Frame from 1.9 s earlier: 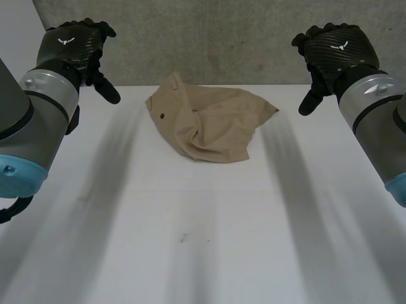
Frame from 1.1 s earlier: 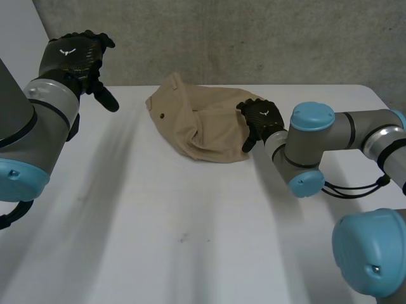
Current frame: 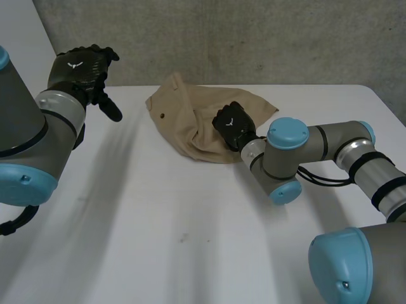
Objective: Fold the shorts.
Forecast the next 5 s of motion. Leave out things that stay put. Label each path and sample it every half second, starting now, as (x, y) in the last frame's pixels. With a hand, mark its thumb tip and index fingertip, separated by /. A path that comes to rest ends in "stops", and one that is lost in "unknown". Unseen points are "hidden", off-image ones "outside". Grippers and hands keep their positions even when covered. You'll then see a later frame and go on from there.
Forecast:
khaki shorts: (207, 120) (204, 111) (221, 184) (221, 185) (222, 185) (223, 182) (237, 182) (243, 189) (220, 185) (198, 181) (189, 179)
left robot hand: (119, 119)/(118, 60) (120, 120)/(119, 61) (136, 144)/(140, 89) (140, 172)/(143, 115) (143, 199)/(145, 140) (147, 219)/(147, 157) (202, 233)/(194, 183) (238, 240)/(223, 195) (201, 204)/(192, 165) (163, 169)/(160, 134) (136, 179)/(142, 141)
right robot hand: (232, 148)/(215, 125) (235, 125)/(212, 97) (280, 293)/(207, 248) (256, 245)/(200, 208) (232, 197)/(194, 168) (214, 144)/(193, 122) (210, 105)/(182, 72) (215, 126)/(188, 92) (233, 153)/(212, 117) (252, 181)/(236, 142) (266, 201)/(249, 163)

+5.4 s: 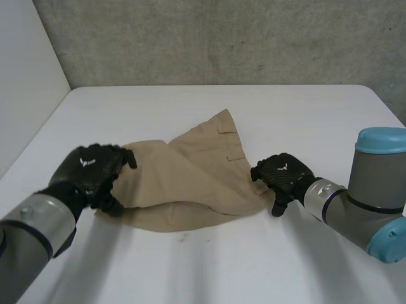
khaki shorts: (189, 179) (183, 171) (177, 162) (171, 154) (178, 113) (207, 155) (213, 175) (213, 177) (213, 175) (214, 170) (214, 165)
left robot hand: (119, 212)/(134, 167) (115, 183)/(127, 147) (110, 153)/(119, 127) (105, 124)/(111, 108) outside (138, 101)/(143, 47) (141, 138)/(149, 82) (143, 232)/(151, 201) (149, 255)/(158, 225) (146, 235)/(154, 205) (140, 215)/(147, 186)
right robot hand: (275, 214)/(254, 179) (277, 182)/(259, 154) (279, 151)/(264, 129) (281, 119)/(270, 104) outside (268, 86)/(256, 34) (285, 145)/(266, 95) (299, 208)/(281, 174) (294, 211)/(286, 193) (292, 207)/(286, 193) (292, 205)/(285, 192)

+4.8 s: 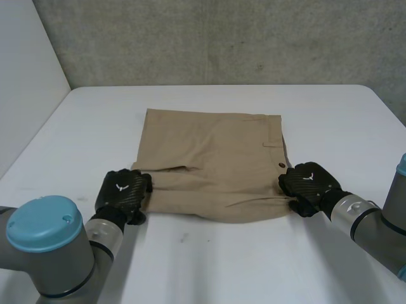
khaki shorts: (214, 166) (214, 165) (211, 166) (212, 169) (217, 177) (221, 184) (225, 189) (227, 192) (227, 191) (230, 169) (232, 168)
left robot hand: (143, 219)/(150, 191) (136, 208)/(144, 179) (126, 208)/(132, 189) (126, 202)/(131, 188) (139, 187)/(146, 169) (153, 171)/(162, 151) (158, 166)/(170, 143) (159, 167)/(172, 143) (160, 155)/(169, 134) (162, 133)/(168, 117) (157, 129)/(166, 83)
right robot hand: (292, 205)/(285, 192) (292, 205)/(285, 192) (291, 206)/(283, 193) (294, 200)/(285, 185) (305, 184)/(293, 166) (316, 167)/(301, 146) (315, 176)/(297, 148) (307, 201)/(286, 165) (299, 202)/(288, 173) (293, 160)/(283, 138) (298, 131)/(287, 85)

